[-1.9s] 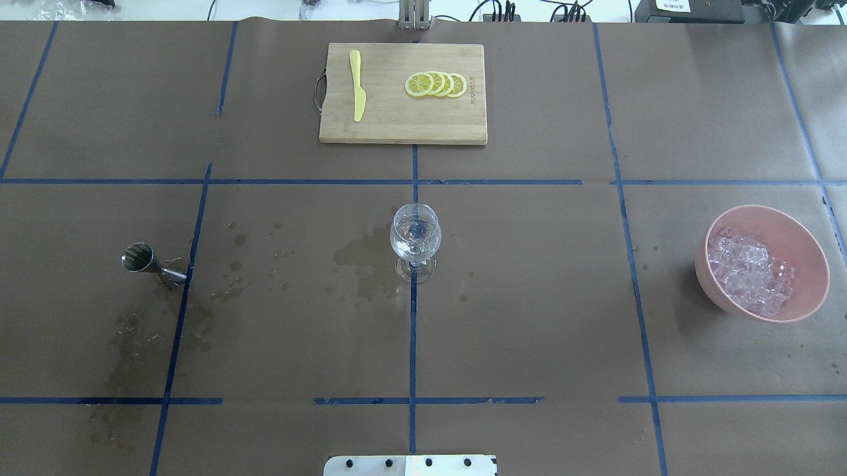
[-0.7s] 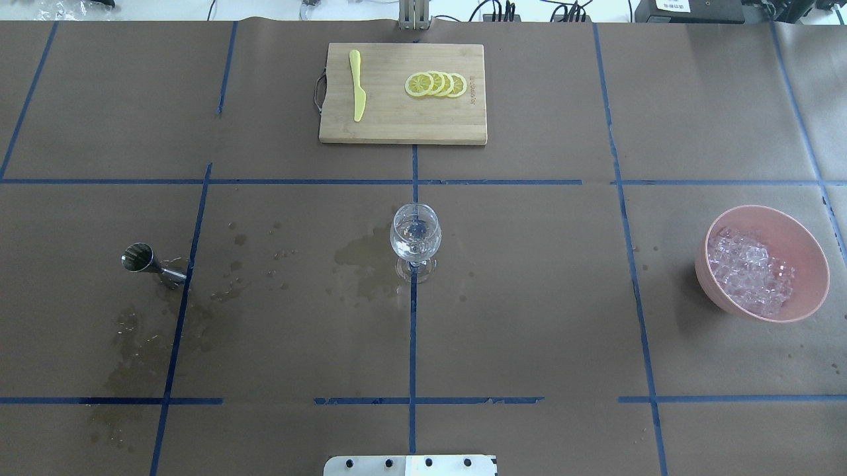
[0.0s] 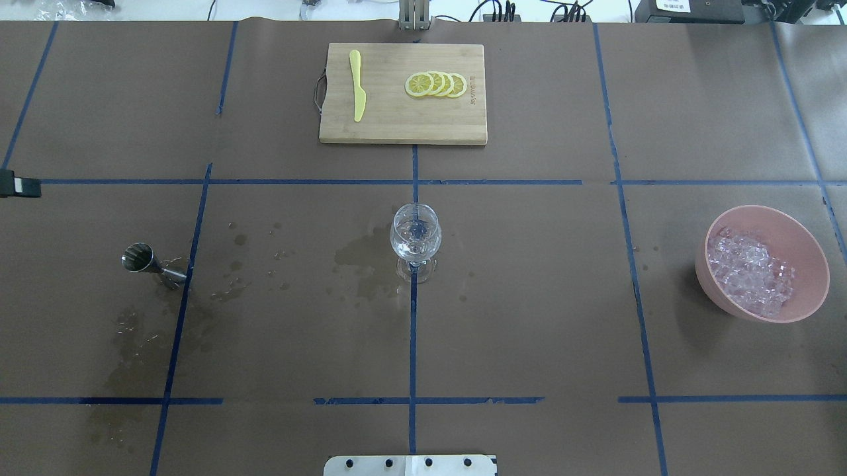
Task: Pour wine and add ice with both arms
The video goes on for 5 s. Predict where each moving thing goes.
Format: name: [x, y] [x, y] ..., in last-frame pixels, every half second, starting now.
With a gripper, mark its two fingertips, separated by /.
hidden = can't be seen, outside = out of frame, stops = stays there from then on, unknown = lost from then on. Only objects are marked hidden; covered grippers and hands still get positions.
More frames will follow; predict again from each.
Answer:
robot's left gripper: outside/[35, 188] [47, 240]/[103, 233] [95, 283]/[150, 273] [107, 310]/[164, 301] [111, 310]/[166, 302] [133, 296]/[187, 289] [136, 286]/[189, 280] [143, 269]/[194, 262] [144, 257]/[190, 249] [144, 255]/[187, 248] [144, 255]/[183, 248]
robot's right gripper: outside outside outside outside [844, 181]/outside [838, 179]/outside [834, 179]/outside stops

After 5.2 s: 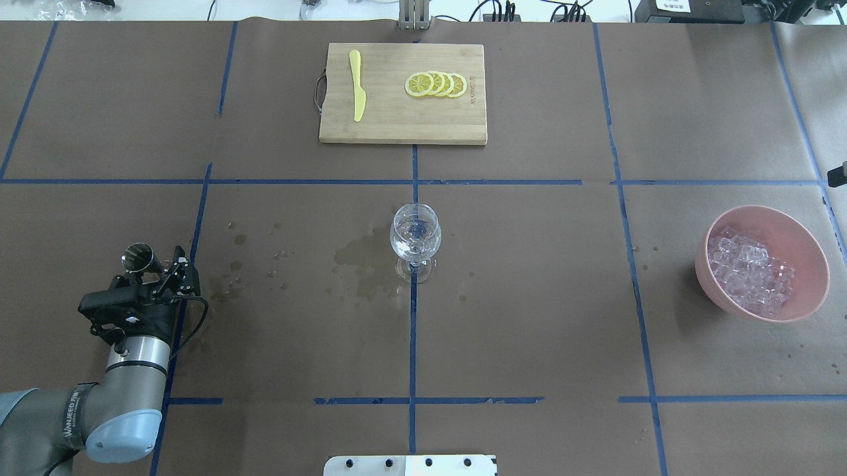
steel jigger: [153, 264] [153, 264] [144, 258] [134, 250] [131, 221] [145, 179] [175, 156] [205, 145] [238, 154] [271, 163] [318, 191]
robot's left gripper: [145, 254]/[181, 247] [143, 253]/[176, 248] [155, 252]/[167, 250] [144, 240]/[156, 238] [132, 212]/[145, 210] [155, 166]/[168, 164] [174, 132]/[189, 132] [226, 129]/[240, 130] [257, 139]/[271, 140] [278, 148]/[292, 150] [325, 181]/[339, 185]
robot's right gripper: [831, 181]/outside [831, 182]/outside [831, 182]/outside [831, 183]/outside [821, 195]/outside [803, 206]/outside [794, 212]/outside [778, 223]/[836, 226] [757, 235]/[812, 234] [746, 243]/[800, 241] [746, 245]/[799, 242]

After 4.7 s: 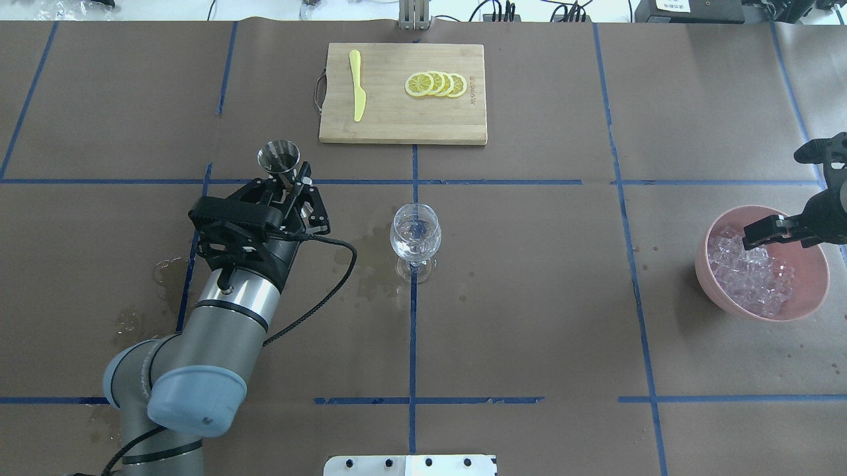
steel jigger: [287, 172] [332, 199] [355, 211] [370, 219] [372, 219] [371, 215] [369, 211] [366, 206] [365, 200] [365, 195] [363, 191]
robot's left gripper: [296, 162]/[309, 164] [335, 188]/[348, 192] [363, 196]/[376, 202] [367, 199]/[378, 206] [371, 197]/[380, 206] [365, 190]/[372, 199] [366, 184]/[371, 193] [364, 180]/[369, 190] [363, 173]/[366, 183] [363, 168]/[365, 178] [362, 164]/[364, 175]

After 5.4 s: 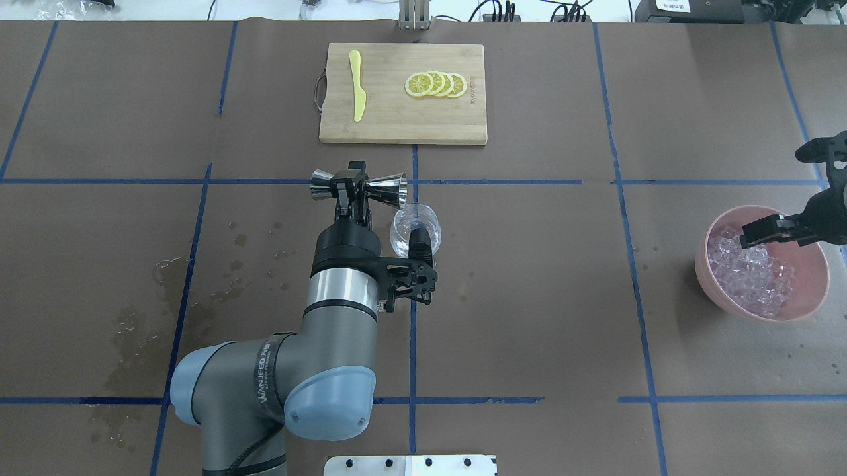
steel jigger: [360, 188] [340, 186] [319, 185] [296, 185] [274, 187] [248, 190] [224, 193] [212, 195] [179, 199] [151, 211] [141, 220]
clear ice cube: [752, 258] [752, 258] [752, 258] [752, 258] [752, 258] [752, 258] [752, 257] [756, 251] [769, 233] [778, 207] [775, 173]
robot's left gripper: [359, 160]/[361, 171] [341, 152]/[344, 163] [317, 154]/[320, 165] [296, 158]/[300, 168] [273, 159]/[277, 169] [249, 161]/[254, 171] [222, 167]/[228, 177] [213, 167]/[220, 176] [176, 173]/[187, 182] [147, 185]/[160, 192] [146, 202]/[159, 205]
robot's right gripper: [744, 243]/[796, 240] [744, 244]/[796, 241] [741, 248]/[793, 246] [737, 250]/[788, 248] [734, 252]/[783, 250] [737, 255]/[775, 253] [746, 256]/[762, 255] [748, 248]/[765, 248] [761, 229]/[778, 228] [772, 204]/[789, 204] [778, 166]/[796, 167]

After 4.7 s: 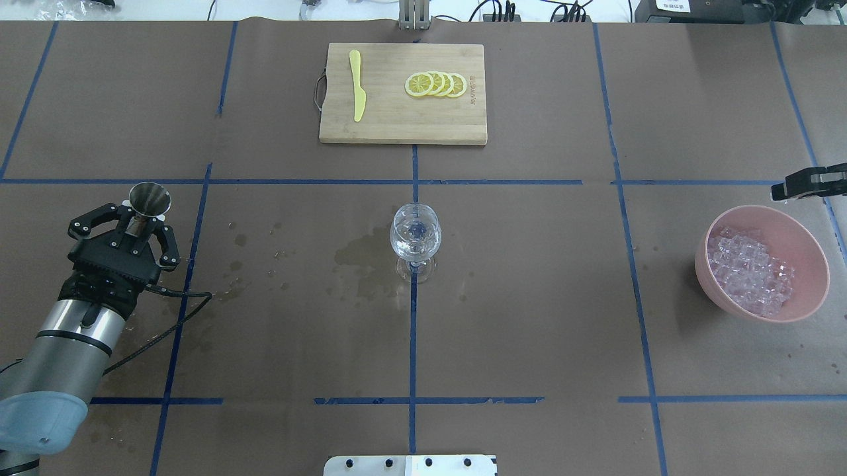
steel jigger: [143, 216] [140, 223] [138, 230] [140, 236] [145, 241] [150, 243] [153, 245] [156, 247] stops
clear ice cube: [781, 197] [771, 158] [756, 136] [727, 130] [678, 132] [644, 140] [618, 150] [593, 158] [564, 169] [533, 172] [498, 175]
robot's left gripper: [147, 190]/[160, 196] [145, 207]/[159, 210] [147, 216]/[159, 216] [152, 226]/[164, 225] [155, 230]/[166, 229] [161, 231]/[172, 231] [159, 231]/[171, 230] [155, 232]/[173, 230] [149, 233]/[179, 232] [141, 243]/[191, 243] [120, 261]/[171, 263]
robot's right gripper: [775, 192]/[792, 191] [771, 150]/[788, 152] [747, 126]/[761, 132] [723, 124]/[737, 131] [669, 123]/[682, 131] [633, 135]/[647, 141] [612, 143]/[626, 150] [584, 150]/[598, 157] [554, 160]/[569, 166] [526, 165]/[541, 170] [489, 164]/[505, 170]

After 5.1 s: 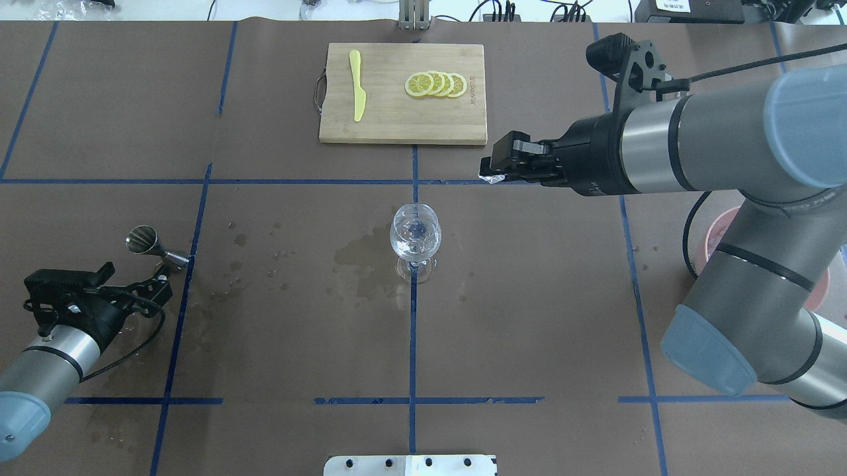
clear ice cube: [491, 176] [459, 196] [427, 216] [411, 218] [408, 216] [409, 218] [414, 233] stops
robot's left gripper: [116, 265]/[167, 268] [98, 289]/[149, 294] [106, 313]/[157, 319] [103, 321]/[158, 328] [100, 324]/[155, 331] [94, 322]/[151, 328] [64, 290]/[125, 301] [26, 219]/[92, 237] [4, 124]/[76, 149] outside/[42, 86] outside
robot's right gripper: [481, 169]/[497, 174] [445, 198]/[463, 202] [421, 210]/[439, 214] [400, 212]/[418, 215] [400, 208]/[418, 212] [401, 208]/[427, 213] [395, 201]/[451, 211] [433, 188]/[491, 194] [511, 159]/[569, 156] [608, 141]/[661, 126] [719, 136]/[767, 117]

